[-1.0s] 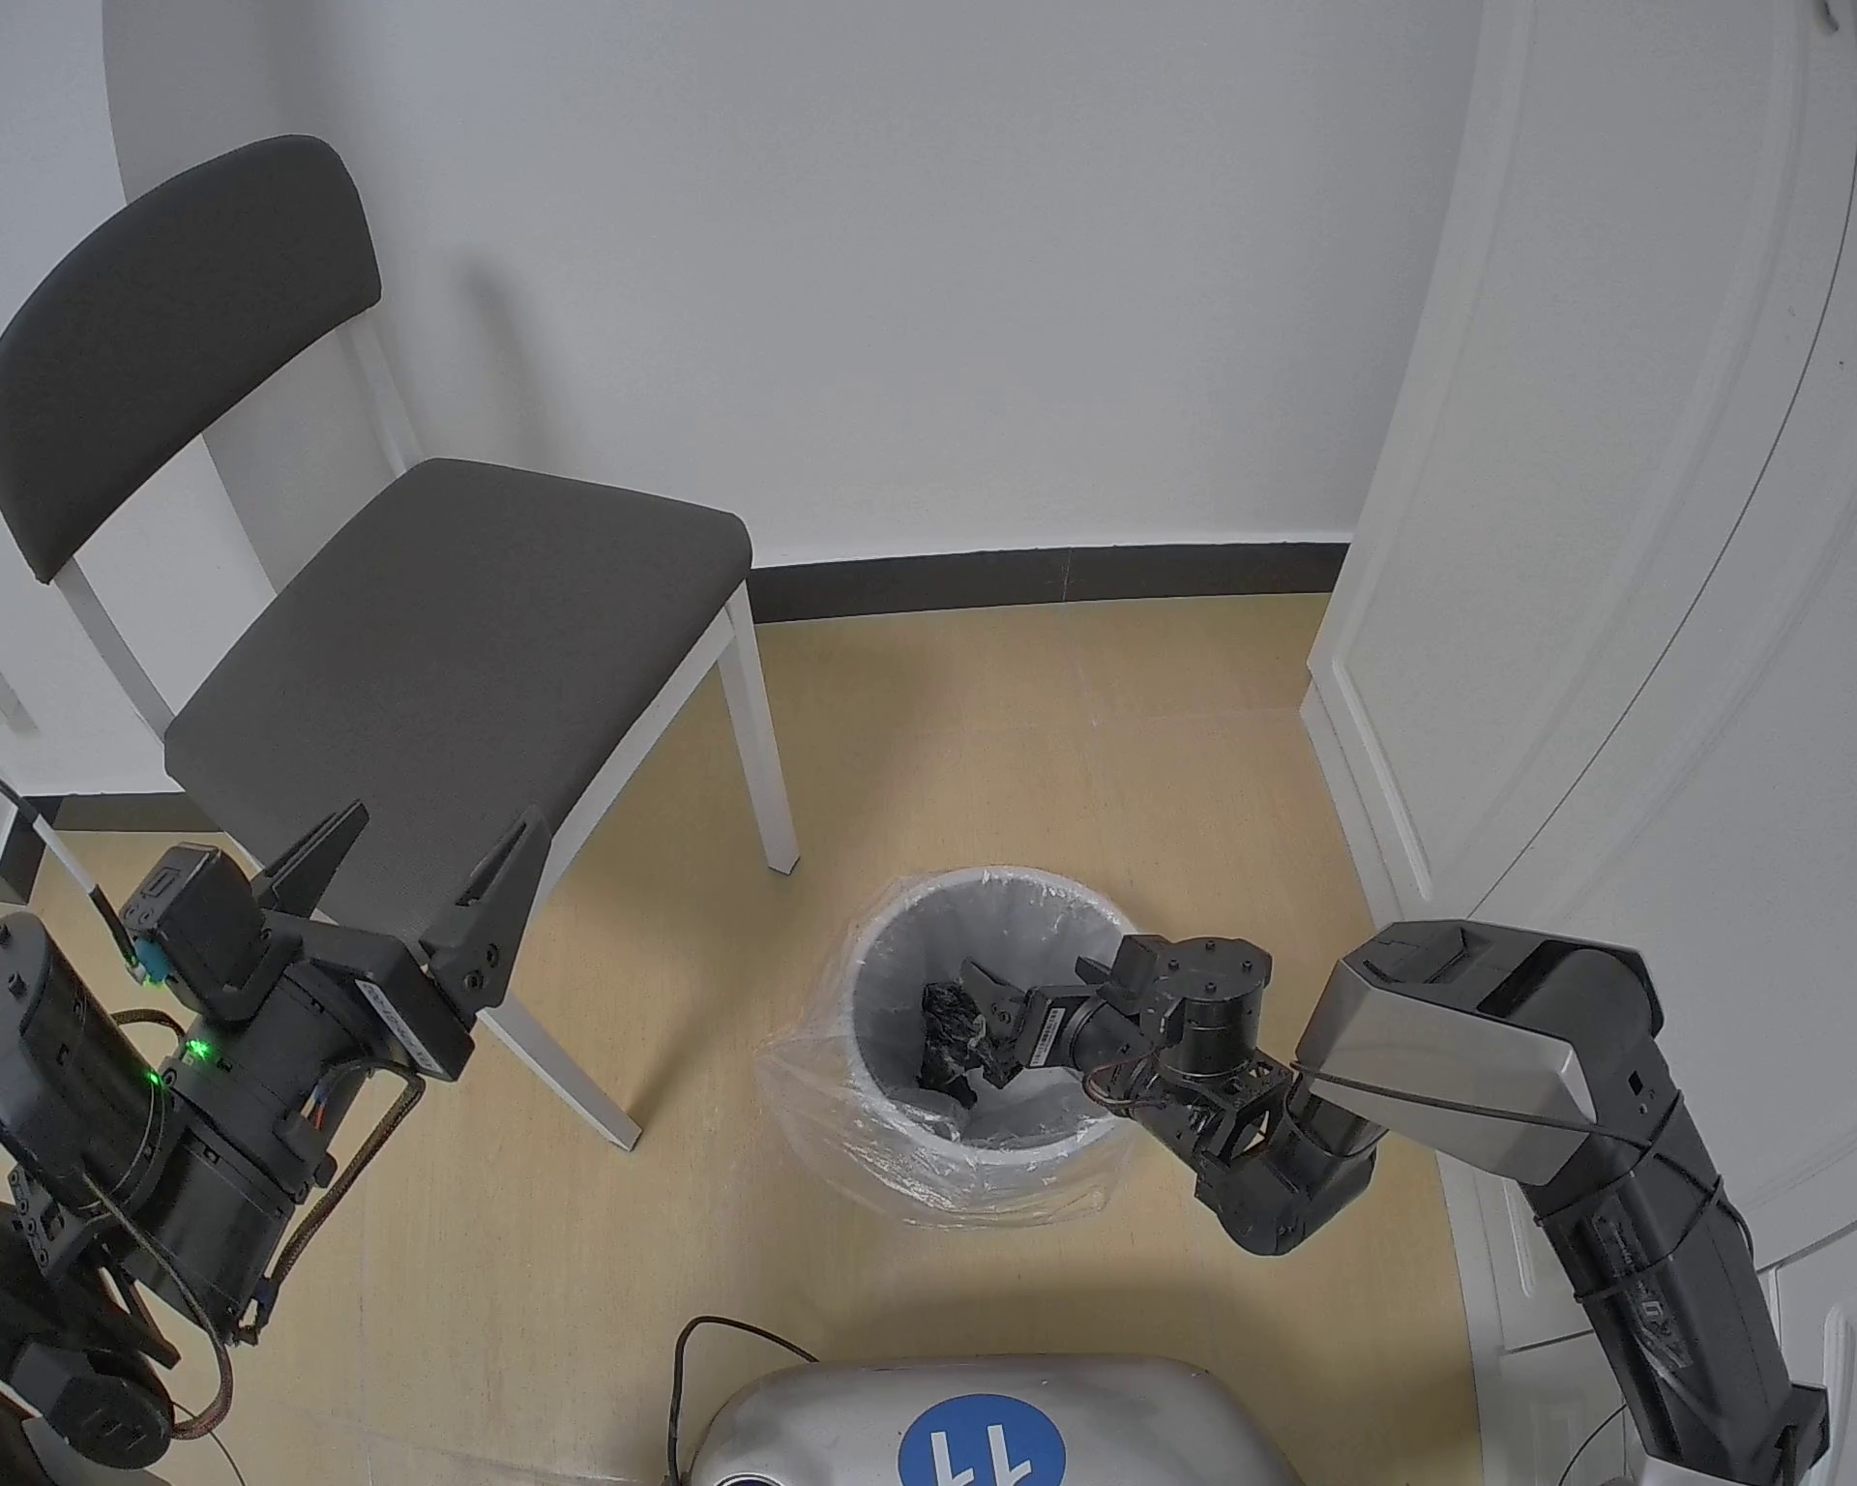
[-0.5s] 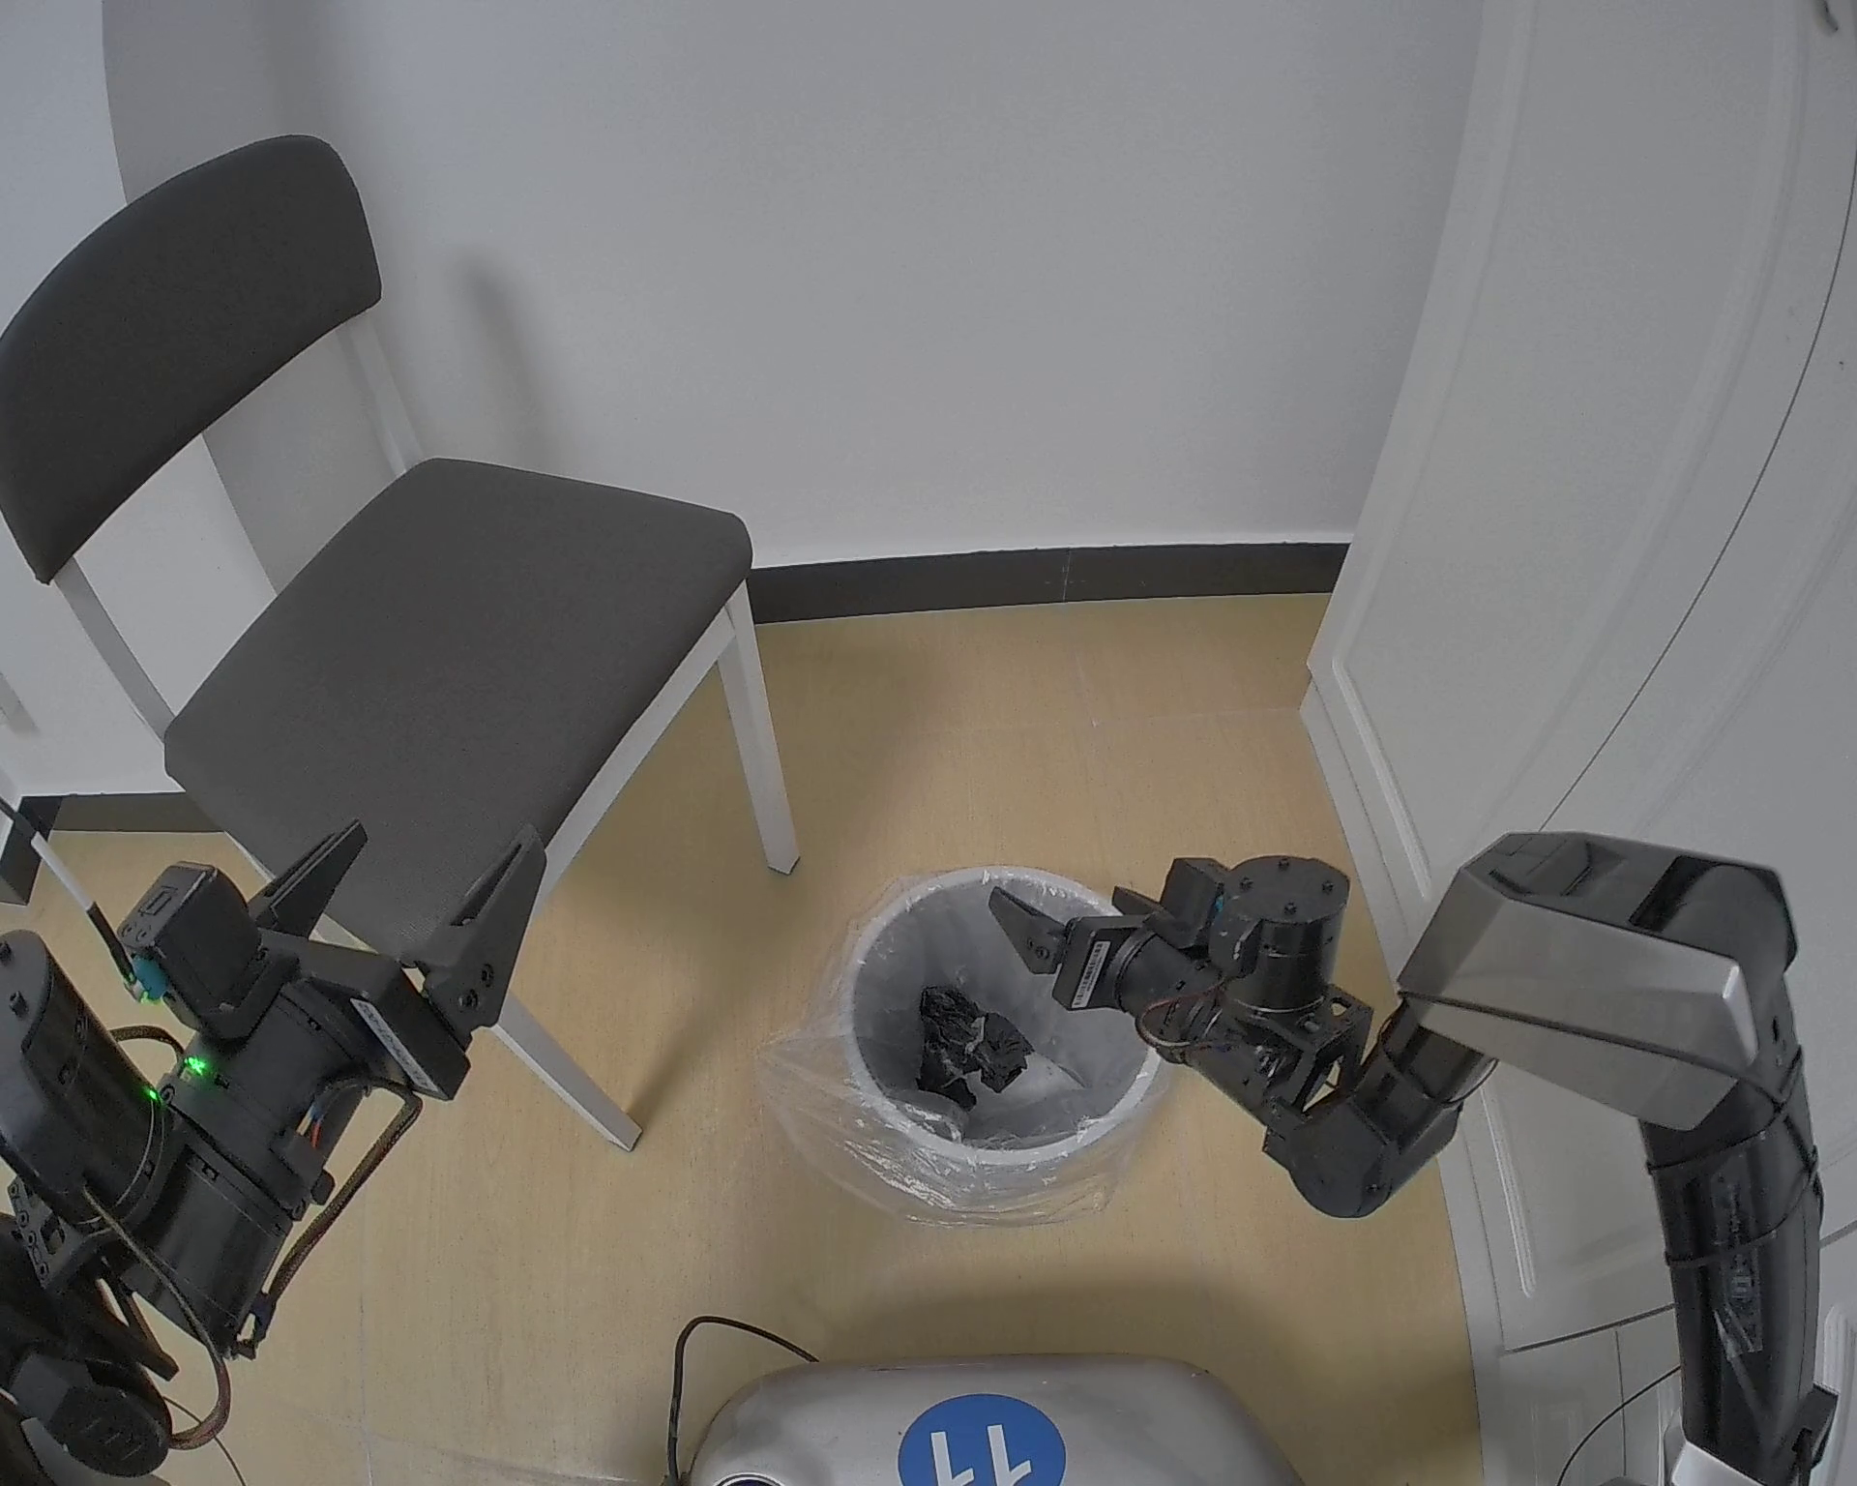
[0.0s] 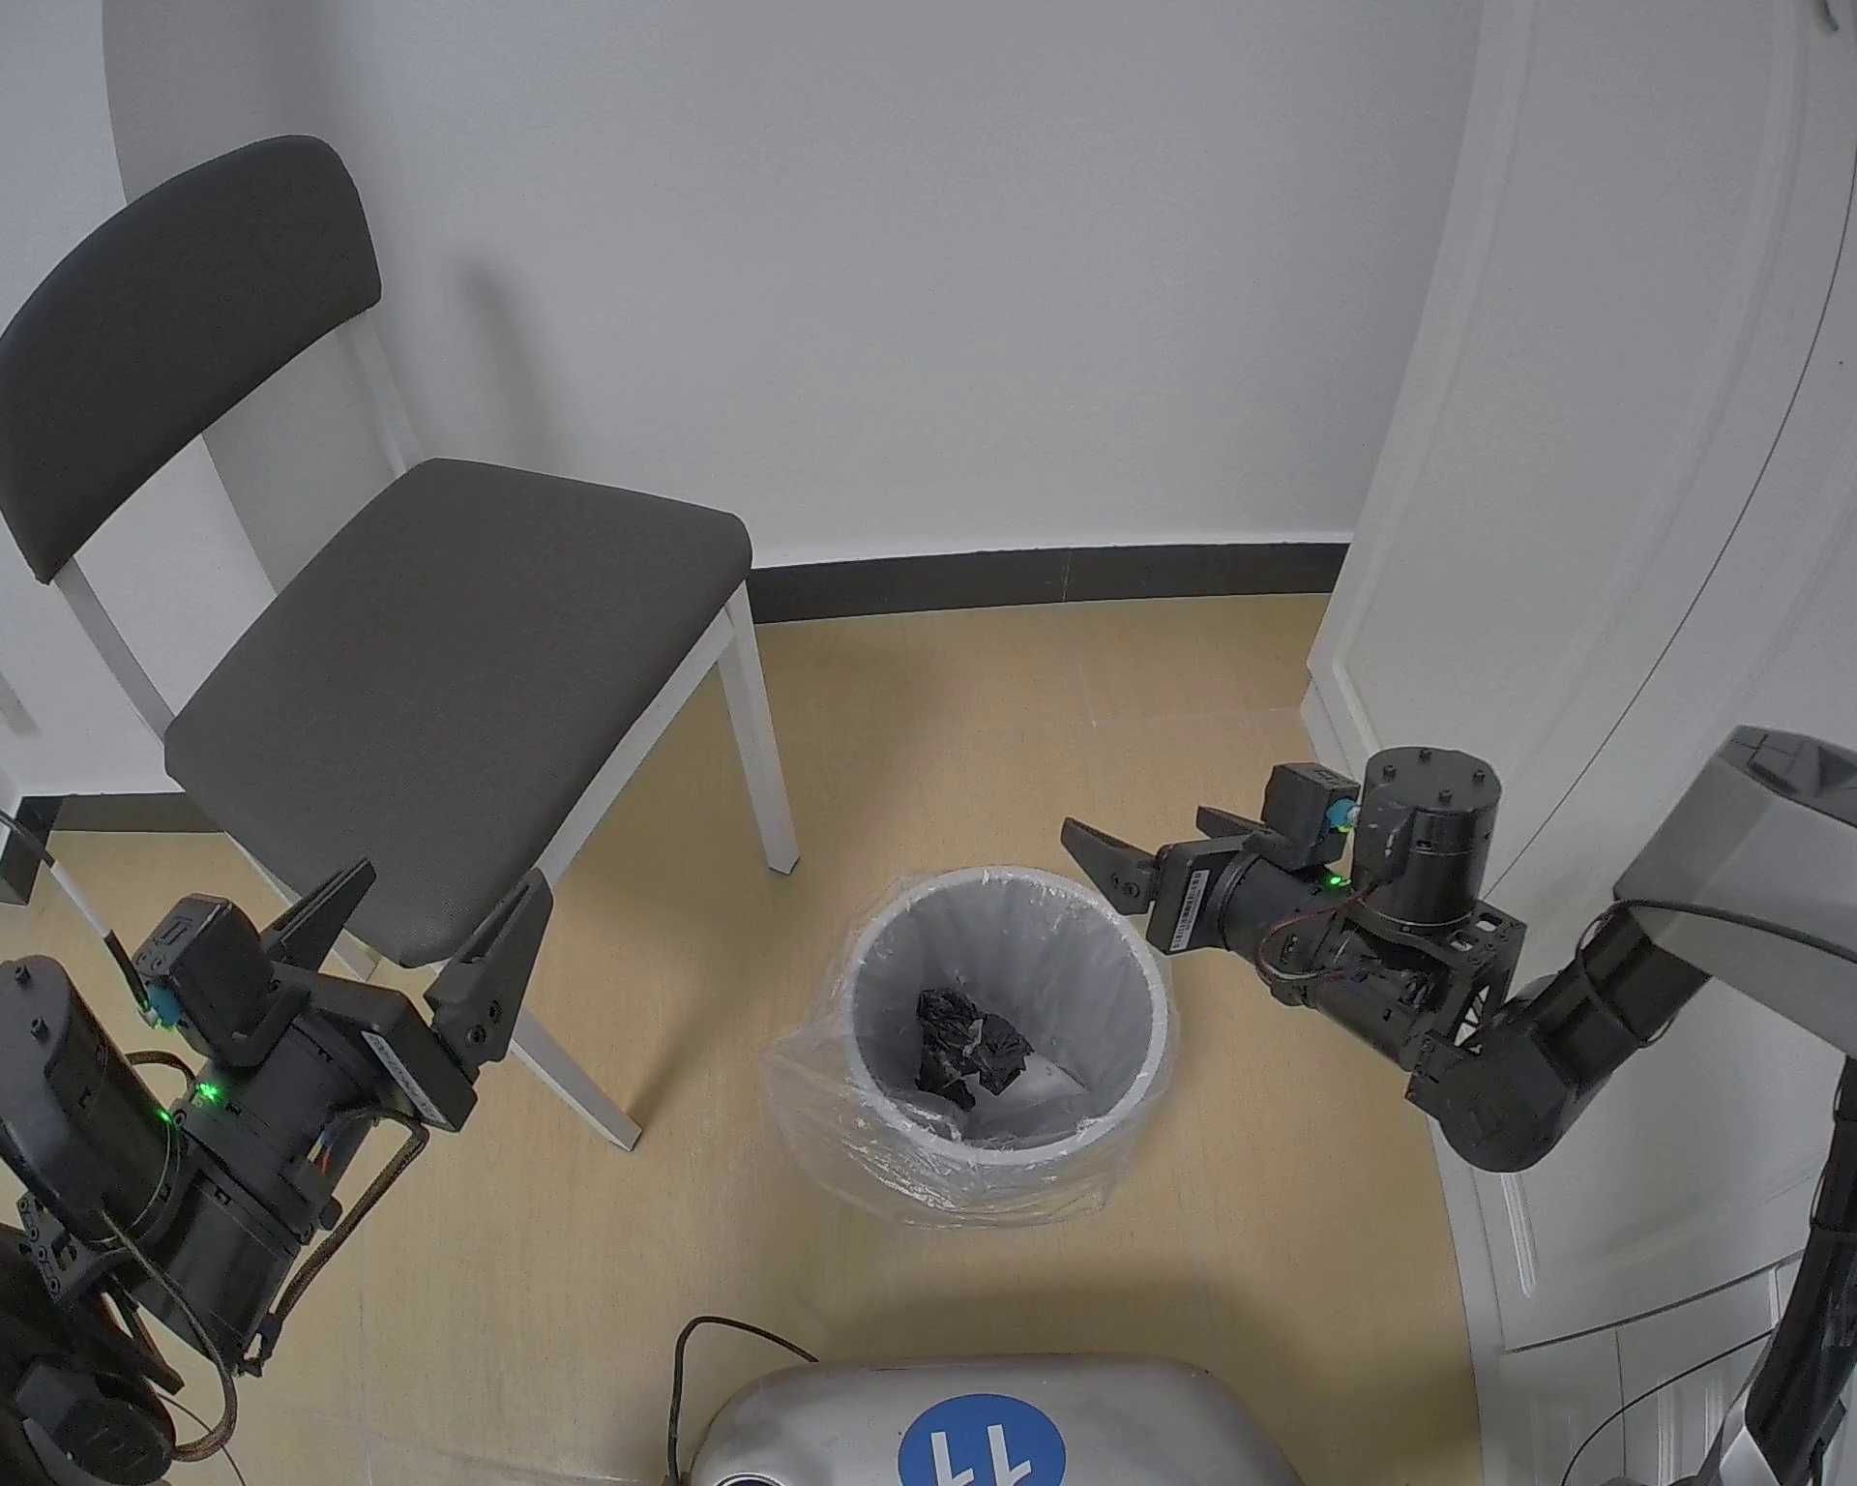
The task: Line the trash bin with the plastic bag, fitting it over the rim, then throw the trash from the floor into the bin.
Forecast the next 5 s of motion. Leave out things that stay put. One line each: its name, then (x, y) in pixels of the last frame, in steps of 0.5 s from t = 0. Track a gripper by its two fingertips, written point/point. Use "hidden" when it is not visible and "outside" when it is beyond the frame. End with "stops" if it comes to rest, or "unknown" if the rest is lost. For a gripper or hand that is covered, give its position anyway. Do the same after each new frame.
robot's left gripper: (370, 876)/(538, 890) (368, 874)/(536, 886) (267, 827)/(418, 808) (188, 777)/(335, 753) (143, 771)/(292, 753) (36, 728)/(168, 695) outside/(97, 699) outside/(40, 727) outside outside outside
robot's right gripper: (1072, 831)/(1200, 818) (1141, 800)/(1274, 776) (1276, 815)/(1408, 801) (1400, 741)/(1529, 754) (1545, 630)/(1666, 652) (1717, 546)/(1817, 588) (1849, 591)/outside outside outside outside outside

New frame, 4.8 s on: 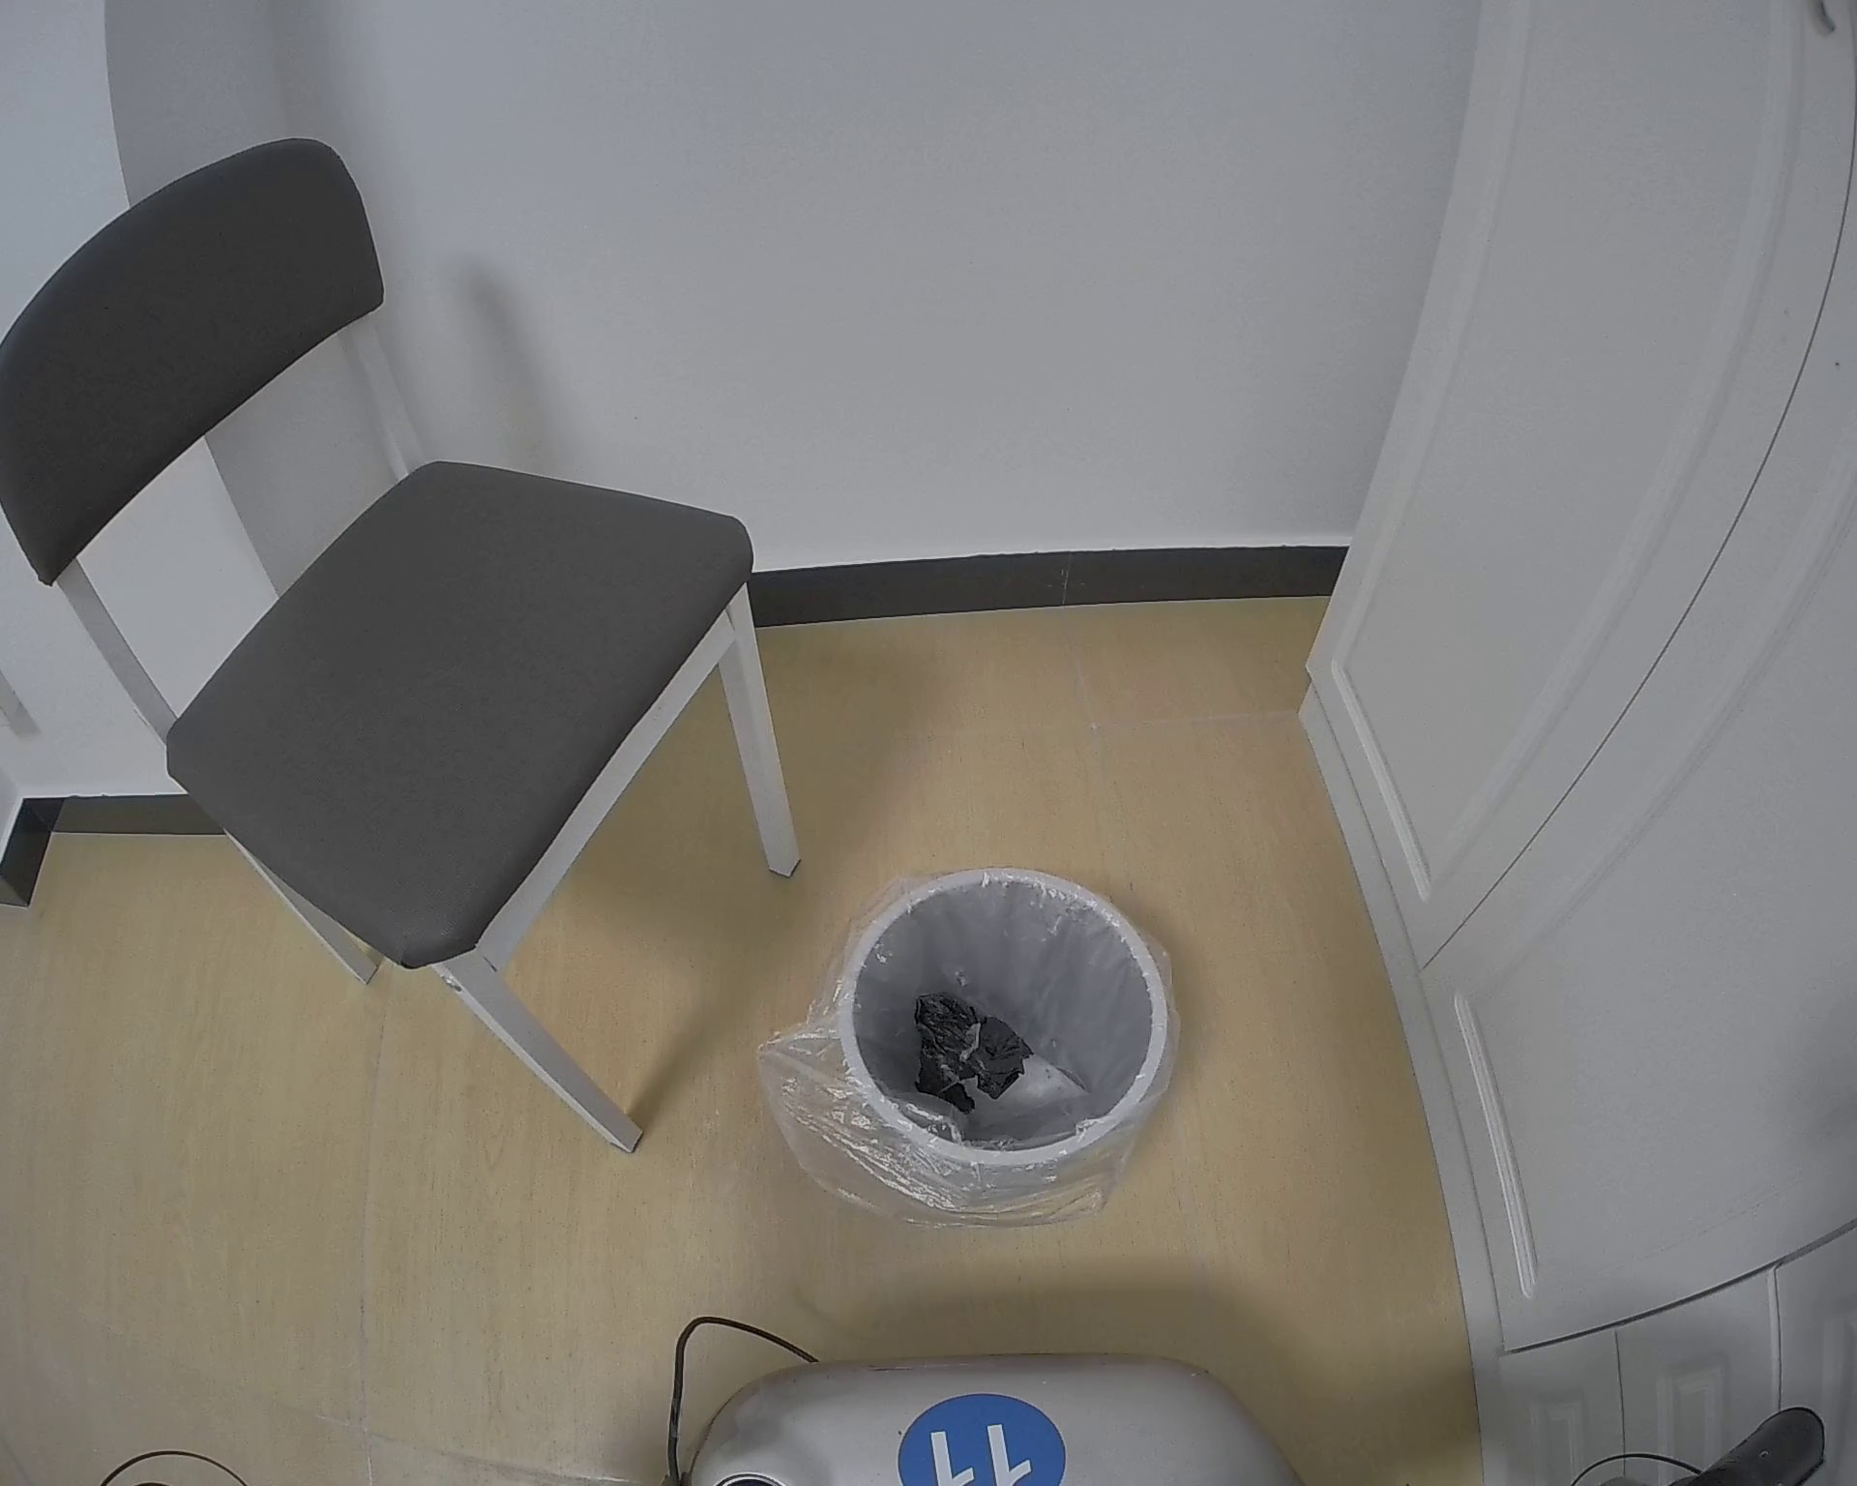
robot's left gripper: outside outside outside (15, 1192)/(135, 1245) (83, 1245)/(215, 1314) stops
robot's right gripper: outside outside outside outside outside (1843, 1152)/outside (1767, 1225)/outside (1748, 1244)/(1848, 1176) (1730, 1263)/(1831, 1196) stops

